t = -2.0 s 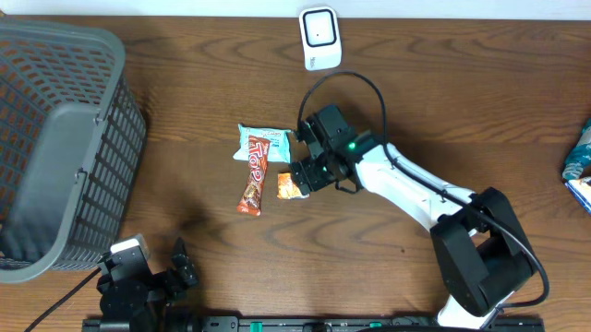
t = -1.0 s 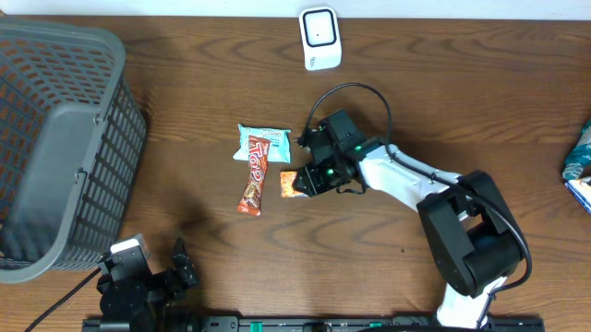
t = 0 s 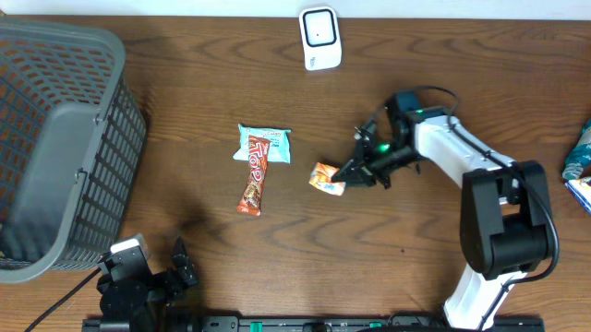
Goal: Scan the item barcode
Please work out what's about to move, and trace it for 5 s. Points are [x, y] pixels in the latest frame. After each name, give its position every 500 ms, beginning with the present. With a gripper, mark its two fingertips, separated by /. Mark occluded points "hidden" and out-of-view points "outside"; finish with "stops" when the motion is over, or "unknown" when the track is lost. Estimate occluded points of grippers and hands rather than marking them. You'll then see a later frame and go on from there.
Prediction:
small orange packet: [327, 179] [331, 192] [331, 191] [322, 129] [320, 73] [323, 25] [320, 18] [350, 11] hidden hidden [554, 122]
robot's right gripper: [335, 182]/[336, 183] [339, 196]/[340, 196] [339, 196]/[340, 196] [327, 140]/[328, 140] [341, 41]/[341, 41] [333, 15]/[333, 15] [324, 25]/[325, 25] [346, 21]/[346, 21] [510, 38]/[511, 38] [557, 120]/[570, 125] [530, 82]/[568, 106]

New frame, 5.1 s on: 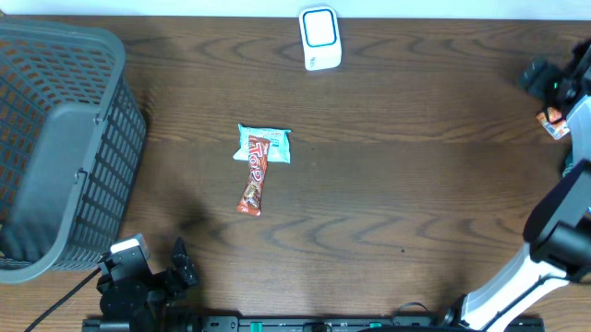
red candy bar: [254, 175] [254, 175] [254, 175] [254, 175] [257, 176] [272, 174] [299, 163] [301, 153] [286, 153] [294, 167] [295, 196]
robot's right gripper: [522, 65]/[558, 88] [371, 71]/[393, 83] [256, 157]/[288, 140] [255, 172]/[283, 157] [246, 172]/[270, 162] [263, 182]/[263, 182] [296, 164]/[296, 164] [299, 151]/[299, 151] [284, 159]/[284, 159] [290, 172]/[290, 172] [294, 199]/[294, 199]

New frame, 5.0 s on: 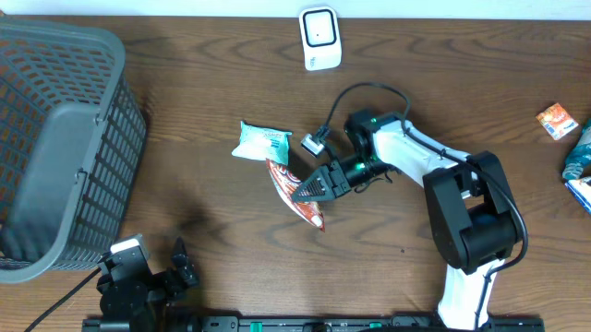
red candy bar: [295, 196] [307, 185] [316, 179] [338, 105] [336, 67] [330, 57] [368, 78] [511, 101] [538, 120] [543, 124] [543, 125]
robot's right gripper: [294, 199]/[294, 199] [304, 189]/[304, 189] [311, 180]/[311, 180] [334, 103]/[334, 103] [333, 67]/[333, 67] [327, 59]/[327, 59] [374, 82]/[374, 82] [516, 107]/[516, 107] [538, 116]/[576, 140] [541, 86]/[579, 113] [490, 32]/[534, 56]

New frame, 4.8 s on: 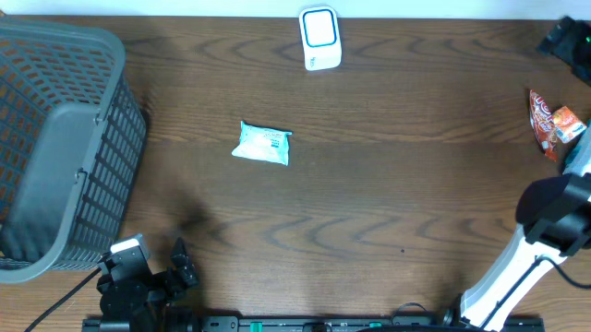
light teal wipes pack: [262, 144] [262, 144] [262, 144] [263, 145] [263, 146] [299, 146] [312, 143] [312, 143] [312, 145] stops
robot's right gripper: [541, 40]/[584, 69] [384, 40]/[431, 49] [280, 122]/[322, 119] [269, 142]/[287, 142] [279, 145]/[279, 145] [319, 142]/[319, 142] [335, 151]/[335, 151] [339, 150]/[339, 150] [331, 156]/[331, 156] [313, 133]/[329, 149] [319, 133]/[345, 139]

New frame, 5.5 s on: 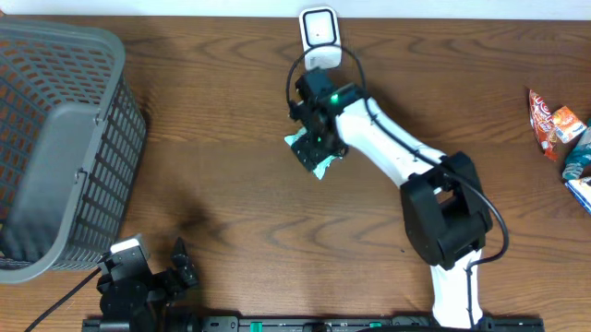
light teal wipes pack: [312, 150] hidden hidden [310, 163] [300, 168] [297, 166] [302, 183] [295, 188] [321, 121] [327, 70] [341, 49]
robot's right gripper: [305, 163]/[333, 143] [308, 164]/[329, 143] [334, 153]/[334, 153] [310, 189]/[310, 189] [298, 180]/[298, 180] [298, 179]/[298, 179] [309, 199]/[309, 199] [301, 206]/[300, 205] [329, 130]/[329, 129] [341, 74]/[342, 74] [338, 58]/[339, 57]

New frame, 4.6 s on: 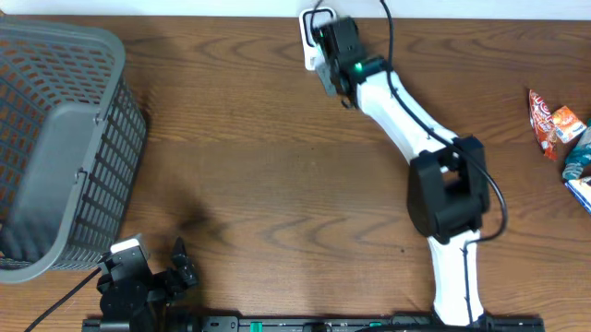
small orange packet: [567, 124] [567, 124] [567, 124] [567, 124] [567, 124] [587, 135] stops
red candy bar: [543, 125] [543, 125] [543, 125] hidden hidden [566, 138] stops
light teal wipes pack: [327, 61] [345, 46] [363, 30] [465, 78] [534, 114] [535, 112] [531, 106] stops
robot's right gripper: [337, 60]/[338, 60] [340, 56]/[341, 55] [390, 61]/[390, 61] [507, 106]/[508, 106] [543, 122]/[558, 125] [521, 67]/[561, 87] outside outside [536, 91]/outside [475, 180]/[549, 163] [472, 232]/[550, 218]

